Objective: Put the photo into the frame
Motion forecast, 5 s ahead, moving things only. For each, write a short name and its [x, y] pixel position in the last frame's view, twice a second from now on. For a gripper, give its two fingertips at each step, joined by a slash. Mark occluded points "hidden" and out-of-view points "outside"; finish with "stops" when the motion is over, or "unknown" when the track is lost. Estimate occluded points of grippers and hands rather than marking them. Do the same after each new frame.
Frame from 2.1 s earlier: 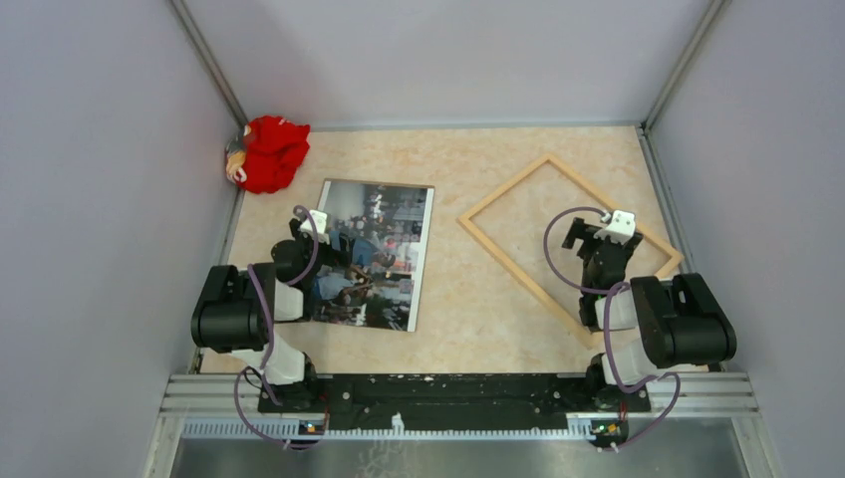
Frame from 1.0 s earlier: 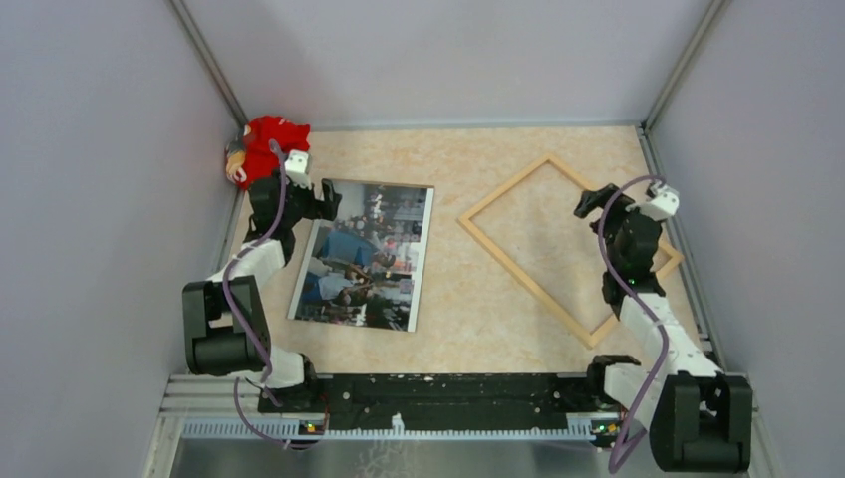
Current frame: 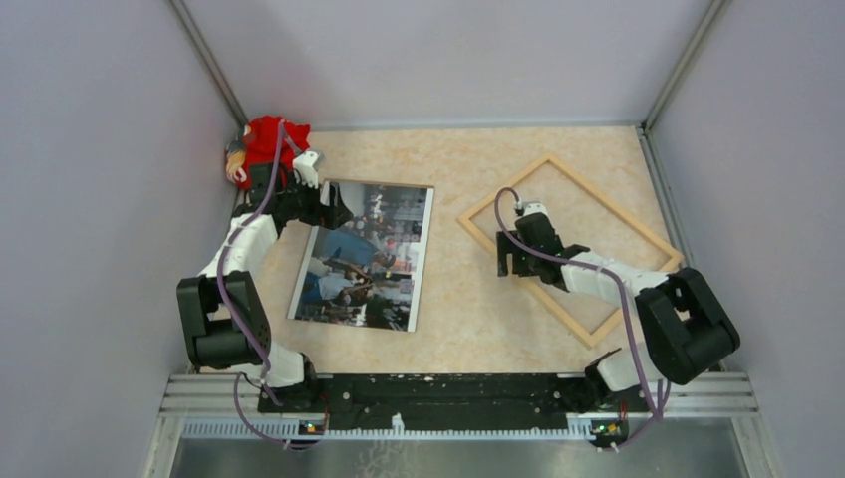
wooden picture frame: [570, 244] [564, 245] [557, 246] [542, 239] [520, 224] [491, 212] [450, 203] [448, 203] [477, 202] [500, 206] [508, 212]
robot's left gripper: [325, 207]/[352, 215] [326, 209]/[353, 216] [326, 209]/[352, 216] [326, 210]/[352, 218] [331, 213]/[356, 220] [335, 222]/[359, 228] [335, 224]/[359, 230] [336, 221]/[360, 228] [339, 216]/[363, 224] stops
robot's right gripper: [501, 265]/[532, 262] [500, 255]/[508, 253] [478, 236]/[501, 233] [482, 263]/[510, 258] [487, 263]/[490, 263] [428, 200]/[433, 200] [415, 168]/[417, 171] [439, 160]/[439, 164] [481, 155]/[481, 164] [517, 158]/[517, 170] [540, 174]/[551, 188]

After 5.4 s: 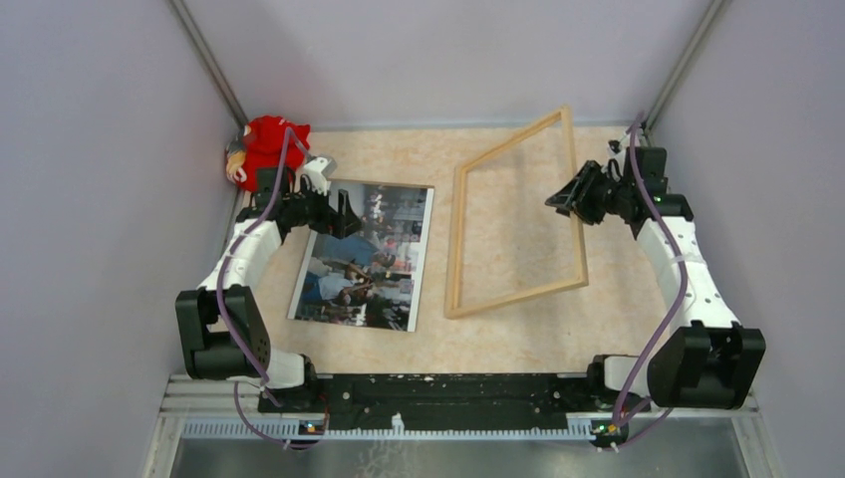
wooden picture frame: [515, 218] [507, 224] [499, 230] [498, 235] [498, 235] [499, 235] [501, 234] [509, 235] [522, 237] stops
robot's left gripper: [340, 215]/[364, 224] [339, 216]/[364, 225] [340, 218]/[364, 227] [339, 217]/[364, 228] [328, 214]/[355, 223] [290, 215]/[321, 219] [287, 220]/[318, 225] [270, 223]/[303, 228] [253, 229]/[287, 234] stops
robot's right gripper: [549, 202]/[557, 209] [548, 231]/[555, 235] [551, 243]/[564, 246] [552, 246]/[583, 249] [470, 193]/[506, 193] [429, 233]/[460, 229] [428, 237]/[452, 234] [451, 246]/[467, 244] [443, 241]/[472, 239] [399, 207]/[425, 210] [392, 219]/[414, 226]

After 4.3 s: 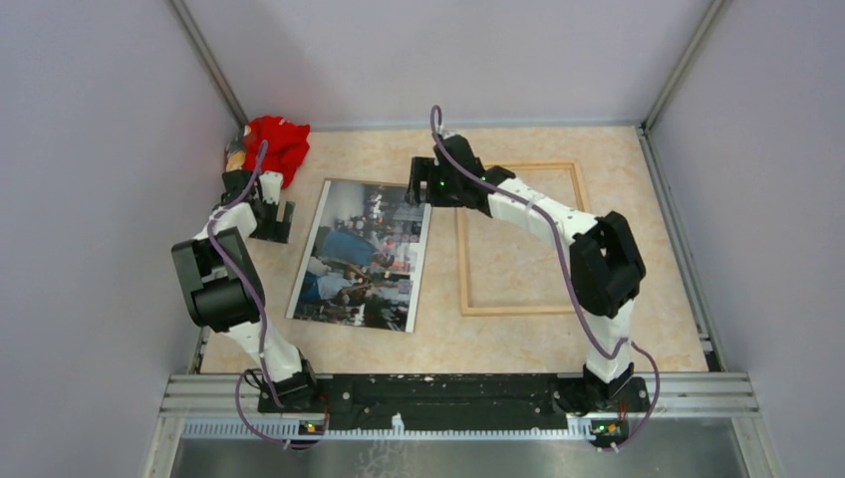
robot's left gripper: [249, 233]/[283, 239] [249, 233]/[282, 239] [249, 232]/[282, 238] [252, 231]/[283, 237] [255, 229]/[286, 235] [258, 228]/[289, 233] [279, 218]/[309, 226] [285, 216]/[315, 224] stops
robot's right gripper: [408, 199]/[436, 200] [395, 221]/[419, 226] [395, 223]/[416, 232] [391, 220]/[409, 231] [388, 217]/[403, 230] [388, 217]/[404, 229] [425, 212]/[444, 223] [430, 206]/[451, 216] [427, 198]/[448, 208] [420, 197]/[436, 210] [420, 195]/[435, 207]

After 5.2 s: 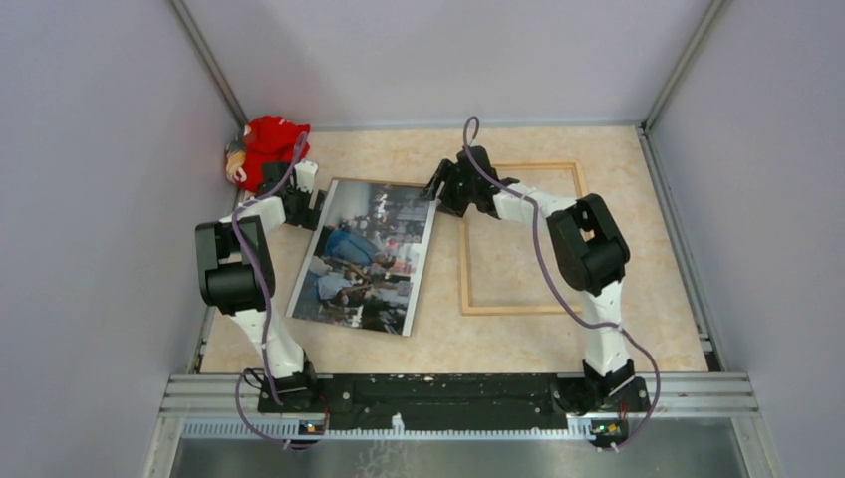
clear plastic sheet: [366, 255] [366, 255] [366, 255] [366, 255] [367, 254] [402, 243] [448, 228] [493, 217] [535, 221] [546, 219] [544, 221]
robot's left gripper: [286, 215]/[316, 223] [287, 214]/[316, 223] [287, 214]/[316, 223] [287, 214]/[316, 223] [287, 214]/[316, 223] [287, 215]/[316, 223] [285, 215]/[316, 224] [339, 191]/[366, 210] [420, 215]/[437, 243] [426, 229]/[442, 258] [430, 236]/[445, 266]
robot's right gripper: [418, 198]/[435, 208] [404, 201]/[425, 206] [409, 210]/[431, 211] [402, 207]/[425, 204] [414, 222]/[429, 224] [404, 214]/[411, 219] [412, 216]/[412, 217] [533, 147]/[533, 148] [598, 167]/[598, 167] [620, 160]/[621, 160] [616, 166]/[617, 166]

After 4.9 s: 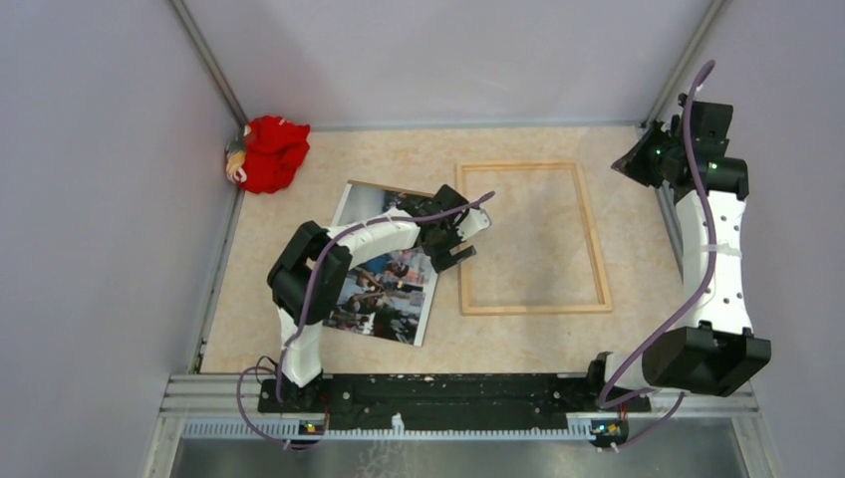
wooden picture frame: [528, 238] [528, 238] [528, 238] [528, 238] [528, 238] [528, 238] [528, 238] [526, 238] [520, 239] [514, 241] [510, 242]
photo on backing board: [380, 261] [371, 259] [362, 256] stops
clear plastic sheet: [544, 221] [541, 221] [539, 222] [540, 222] [541, 222] [541, 222] [541, 222] [538, 222] [530, 222] [522, 222] [514, 223]
robot's left gripper: [429, 235]/[445, 265] [425, 241]/[440, 271] [405, 229]/[421, 259] [452, 221]/[471, 246] [448, 244]/[466, 266] [446, 241]/[460, 260] [450, 250]/[469, 268] [450, 250]/[467, 266] [446, 246]/[457, 258] [439, 246]/[447, 256] [399, 190]/[422, 207]
robot's right gripper: [617, 166]/[617, 166] [614, 164]/[615, 164] [608, 169]/[609, 169] [611, 167]/[611, 168] [612, 168]/[613, 168] [612, 168]/[612, 168] [613, 167]/[613, 167] [612, 168]/[612, 168] [610, 167]/[610, 167] [596, 166]/[596, 166] [575, 139]/[575, 139]

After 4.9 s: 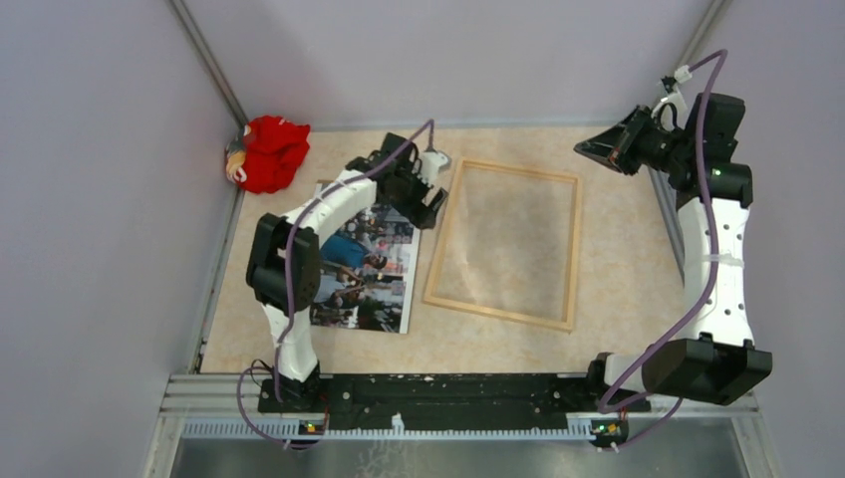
clear plastic sheet: [515, 222] [511, 226] [507, 229] stops
robot's left gripper: [412, 207]/[433, 225] [365, 176]/[390, 187] [357, 187]/[384, 197] [364, 205]/[389, 217] [398, 228]/[419, 248] [396, 233]/[416, 254] [395, 235]/[415, 256] [395, 235]/[415, 256] [395, 234]/[415, 255] [395, 234]/[415, 255] [394, 216]/[415, 237]
robot's right gripper: [578, 146]/[578, 147] [571, 112]/[571, 112] [555, 150]/[555, 150] [549, 211]/[549, 211] [539, 219]/[550, 233] [539, 230]/[563, 254] [537, 254]/[566, 277] [523, 279]/[547, 301] [517, 268]/[533, 288] [525, 283]/[528, 287] [527, 230]/[527, 230]

